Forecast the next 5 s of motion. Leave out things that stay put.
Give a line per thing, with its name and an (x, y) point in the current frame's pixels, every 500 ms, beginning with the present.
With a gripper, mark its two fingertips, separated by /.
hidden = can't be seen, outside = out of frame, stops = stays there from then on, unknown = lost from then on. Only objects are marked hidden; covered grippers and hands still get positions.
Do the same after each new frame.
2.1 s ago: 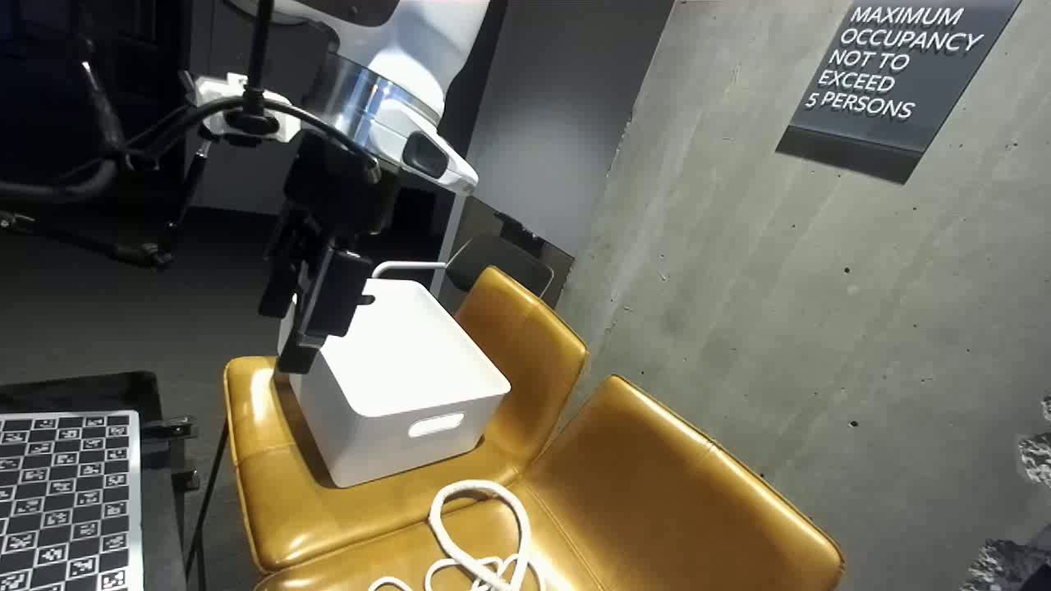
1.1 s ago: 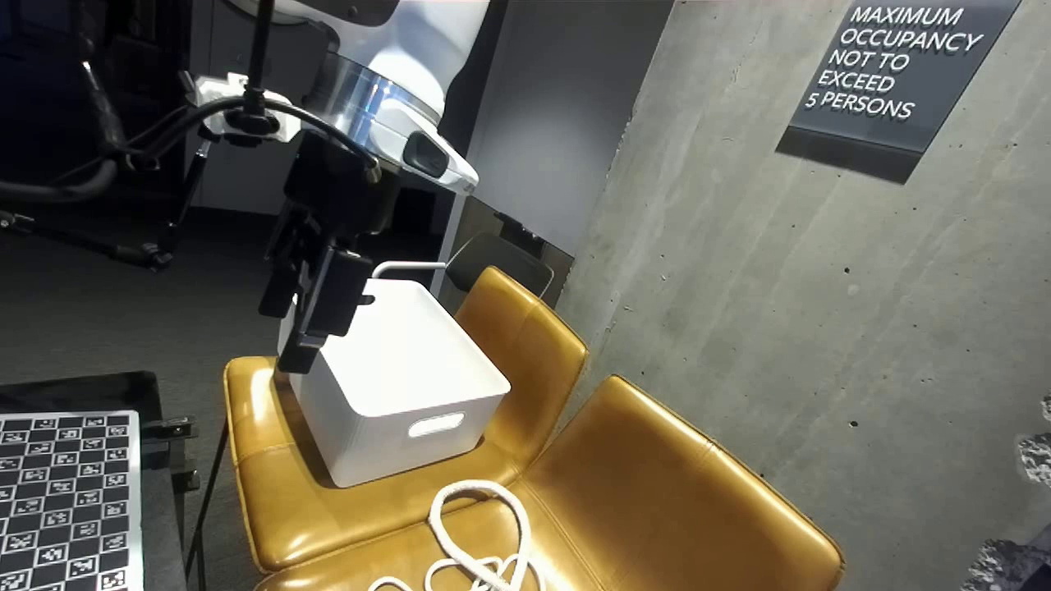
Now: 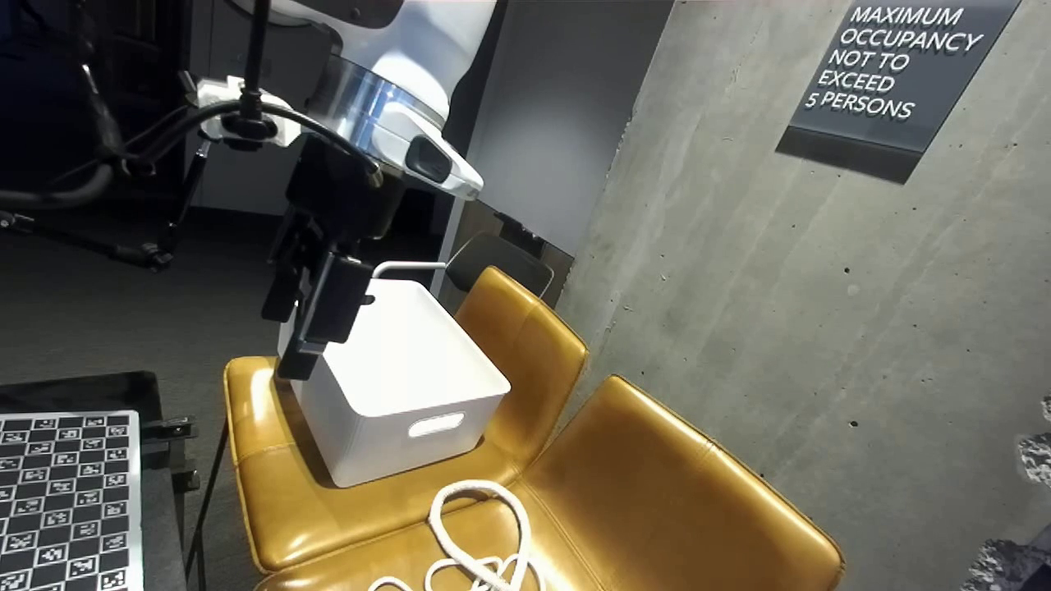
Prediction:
gripper: (294, 377)/(275, 324) (359, 473)/(337, 410) (458, 520)/(435, 457) (480, 530)/(476, 471) (490, 521)/(501, 469) (444, 541)/(466, 495) (432, 546)/(457, 502) (432, 543)/(457, 500) (423, 533)/(448, 491) (422, 539)/(441, 508) (434, 522)/(437, 516)

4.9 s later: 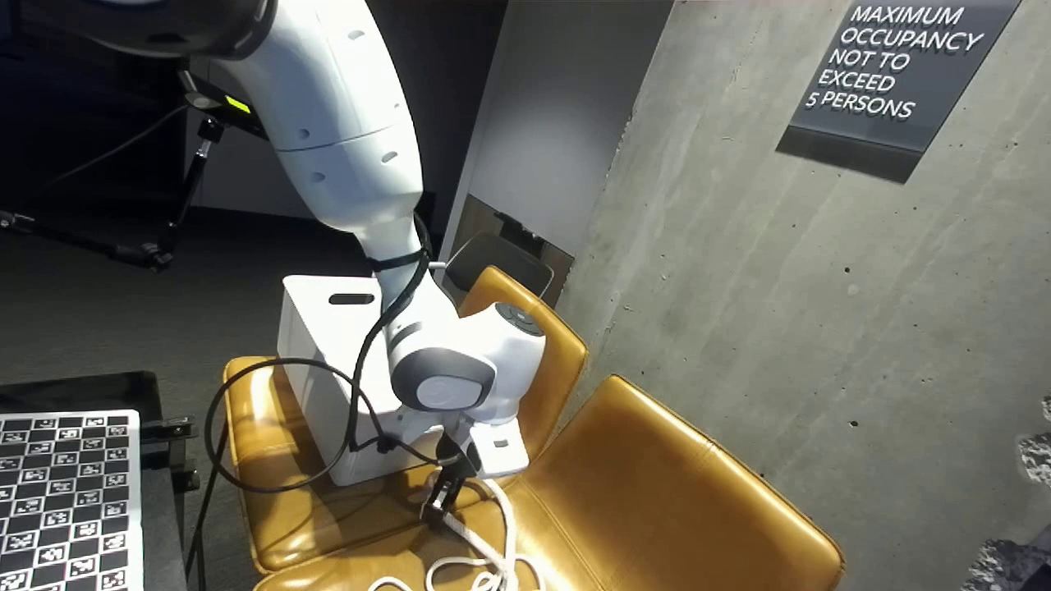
thick white rope: (476, 527) (496, 496) (502, 374) (428, 233) (382, 245) (377, 293) (377, 345) (378, 394) (378, 394) hidden (378, 394)
gripper: (432, 525)/(437, 515) (471, 473)/(471, 467) (502, 325)/(500, 321) (429, 180)/(426, 177) (380, 182)/(377, 180) (427, 228)/(425, 226) (414, 230)/(410, 225) (400, 295)/(383, 277) (463, 447)/(437, 404) outside/(447, 537) outside

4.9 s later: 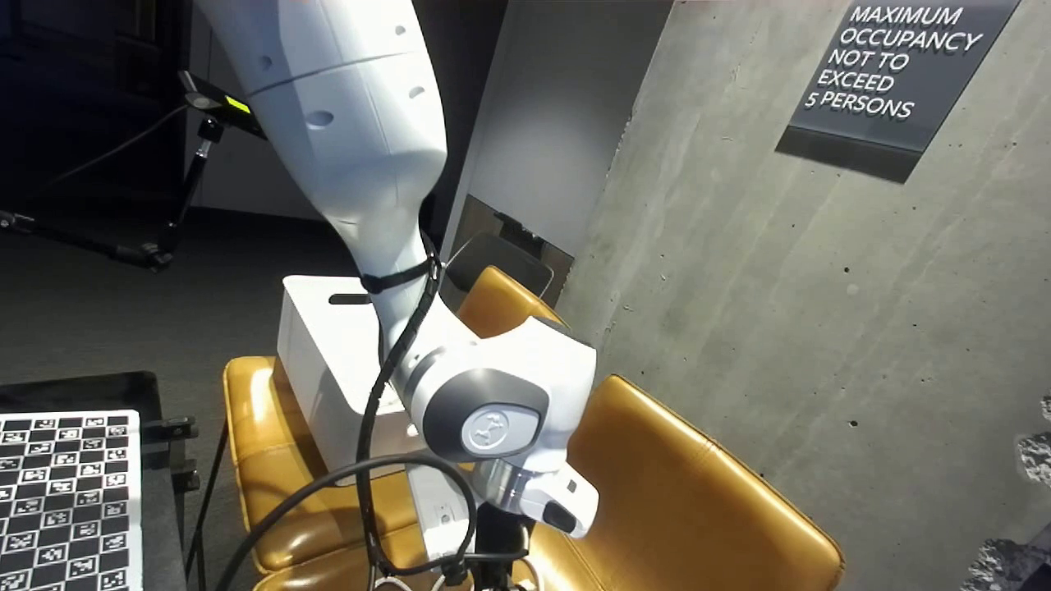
thick braided white rope: hidden hidden hidden hidden hidden hidden hidden (578, 377) (544, 309) (466, 263) (408, 264)
thin frayed white rope: (411, 588) (411, 588) (411, 588) (411, 587) (415, 586) (425, 585) (435, 584) stops
gripper: outside/(454, 588) outside outside outside outside (492, 574)/(489, 568) (542, 470)/(538, 465) (594, 310)/(589, 307) (569, 230)/(565, 228) (461, 209)/(457, 207) (403, 215)/(399, 214)

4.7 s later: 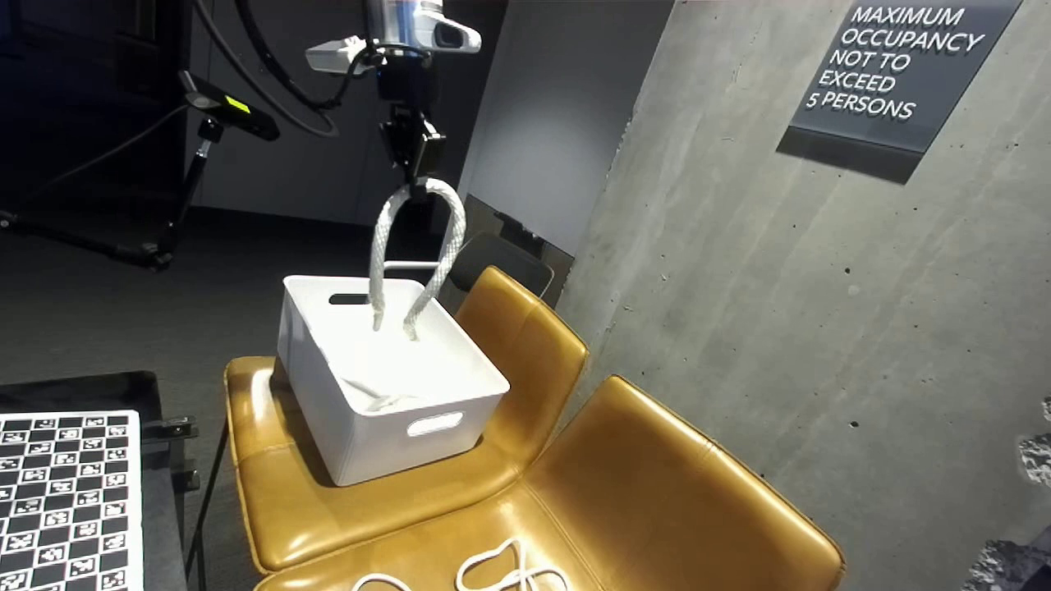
thick braided white rope: (415, 248) (401, 277) (386, 307) (390, 308) (392, 372) (391, 399) (391, 399) (391, 399) (391, 399) hidden hidden
gripper: (421, 201)/(417, 200) (396, 235)/(392, 234) (388, 263)/(384, 260) (392, 265)/(388, 263) (408, 258)/(391, 249) (431, 324)/(395, 300) (464, 462)/(423, 417) (467, 565)/(427, 507) outside/(426, 544) outside/(439, 564) outside/(440, 585)

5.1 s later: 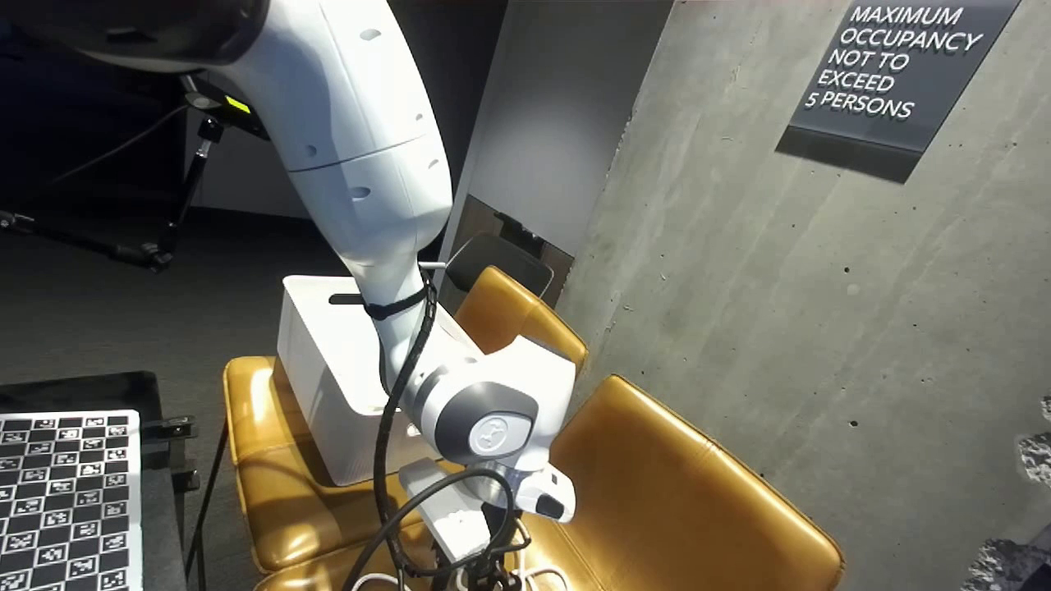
gripper: outside outside outside (494, 556)/(492, 554) (489, 561)/(487, 559) (485, 572)/(482, 568) outside/(467, 578) outside outside outside outside

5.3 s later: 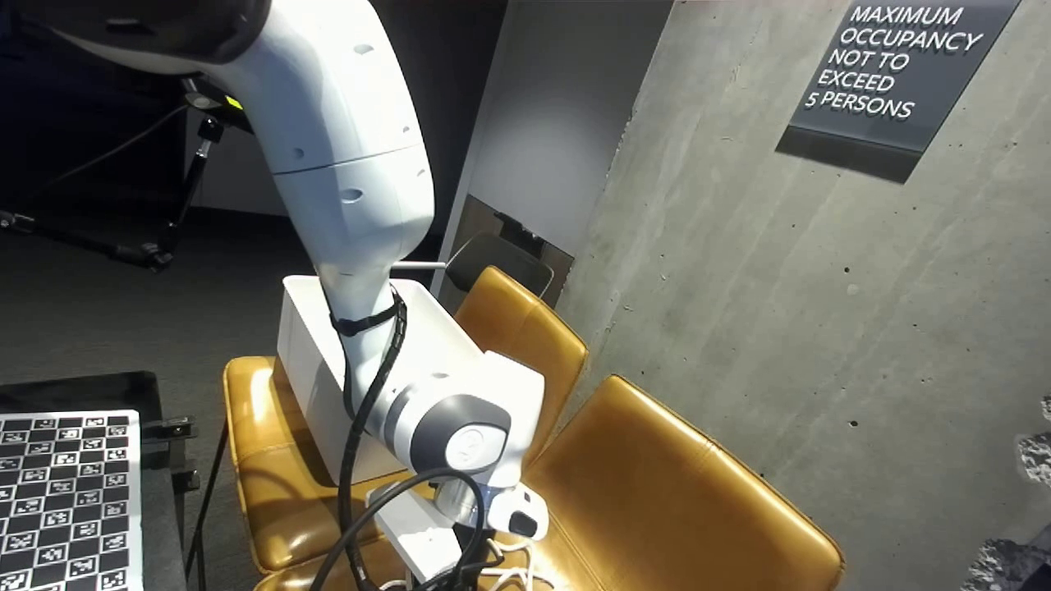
thin knotted white rope: (494, 576) (480, 573) (492, 495) (480, 418) (419, 351) (382, 356) (382, 372) (404, 353) (437, 292) (469, 241) (476, 309)
gripper: outside outside (516, 431)/(515, 430) (515, 244)/(513, 244) (403, 126)/(401, 126) (351, 140)/(349, 140) (413, 197)/(412, 196) (450, 187)/(449, 187) (473, 60)/(471, 60) outside (497, 118)/(496, 118)

